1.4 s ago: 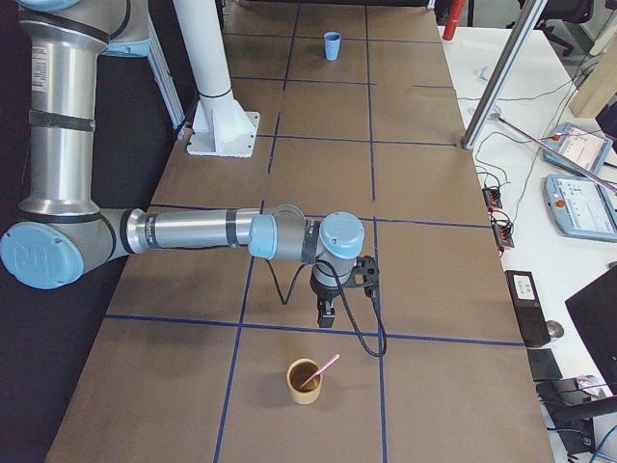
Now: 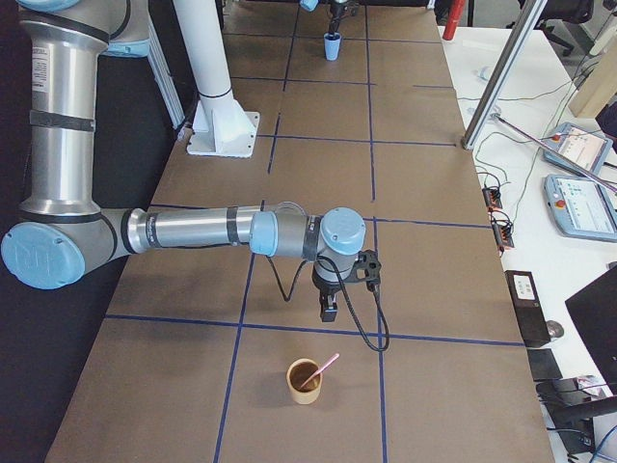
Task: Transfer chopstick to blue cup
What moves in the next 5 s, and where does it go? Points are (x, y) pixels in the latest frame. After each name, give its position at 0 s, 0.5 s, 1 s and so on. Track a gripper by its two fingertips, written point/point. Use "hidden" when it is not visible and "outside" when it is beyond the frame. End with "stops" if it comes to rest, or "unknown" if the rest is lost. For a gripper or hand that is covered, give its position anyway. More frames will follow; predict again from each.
blue cup: (332, 46) (340, 48) (340, 66) (335, 90) (331, 105) (327, 120) (326, 126) stops
robot's left gripper: (334, 40)/(330, 46) (337, 45)/(337, 46) (344, 53)/(344, 53) (331, 98)/(331, 98) (328, 116)/(328, 116) (325, 119)/(325, 120) (323, 120)/(323, 121) (321, 120)/(321, 123) (320, 107)/(321, 114) (320, 93)/(321, 100) (321, 90)/(323, 96)
robot's right gripper: (322, 281)/(325, 315) (323, 281)/(326, 314) (326, 280)/(330, 313) (327, 282)/(331, 316) (328, 283)/(332, 316) (328, 282)/(332, 316) (328, 283)/(332, 316) (329, 276)/(333, 309) (329, 273)/(334, 306) (317, 290)/(320, 322) (309, 332)/(320, 365)

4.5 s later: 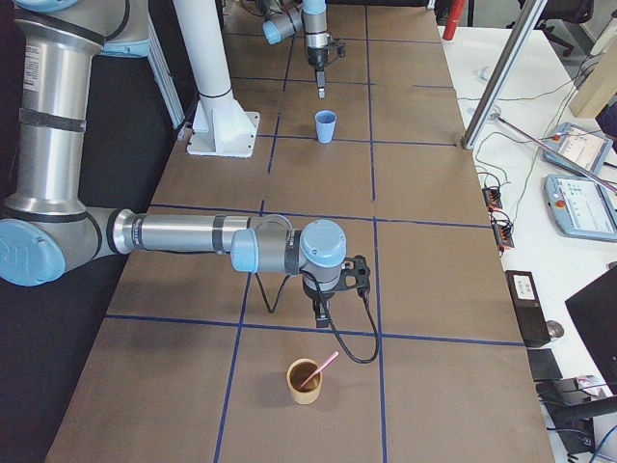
pink chopstick: (319, 371) (319, 371) (319, 371) (319, 371) (319, 371) (318, 369) (319, 368) (326, 351) (336, 319) (346, 287) (348, 225)
robot's left gripper: (320, 93)/(322, 99) (321, 90)/(323, 96) (321, 90)/(323, 96) (321, 90)/(323, 96) (321, 90)/(323, 96) (321, 90)/(323, 96) (321, 90)/(323, 96) (321, 90)/(322, 96) (321, 90)/(323, 96) (322, 89)/(324, 94) (326, 81)/(328, 86)
robot's right gripper: (317, 290)/(320, 323) (309, 333)/(320, 366) (309, 352)/(323, 386) (321, 345)/(336, 376) (323, 343)/(337, 374) (327, 352)/(333, 364) (334, 351)/(336, 354) (340, 346)/(342, 349) (344, 318)/(346, 322) (359, 276)/(360, 280) (386, 199)/(387, 202)

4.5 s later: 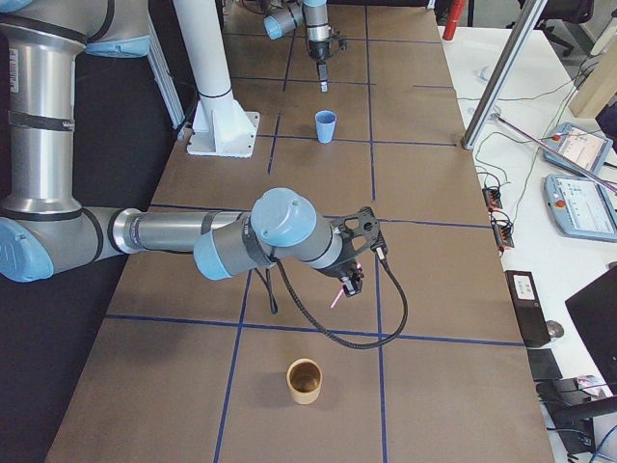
pink chopstick: (346, 287) (348, 225) (349, 163) (351, 101) (342, 101) (332, 108) (328, 115) hidden hidden hidden hidden
robot's left gripper: (323, 89)/(324, 94) (326, 81)/(328, 86) (334, 70)/(336, 73) (338, 66)/(340, 69) (348, 56)/(350, 60) (360, 39)/(363, 42) (366, 29)/(370, 33) (368, 21)/(370, 27) (368, 6)/(366, 14) outside outside
robot's right gripper: (359, 275)/(360, 279) (386, 198)/(387, 201) (385, 127)/(385, 130) (369, 89)/(369, 91) (355, 89)/(355, 91) (343, 98)/(343, 100) (335, 107)/(334, 112) (341, 94)/(340, 116) (362, 122)/(360, 146) (365, 184)/(370, 211) (347, 260)/(357, 291)

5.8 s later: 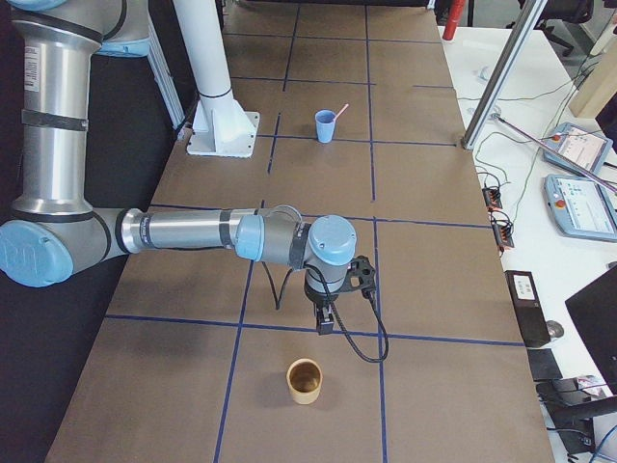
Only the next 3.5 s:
robot's right gripper: (315, 292)/(321, 326) (318, 283)/(325, 318) (318, 283)/(325, 317) (301, 284)/(306, 318) (287, 291)/(290, 326) (287, 292)/(290, 326) (292, 294)/(296, 328) (302, 291)/(304, 325)

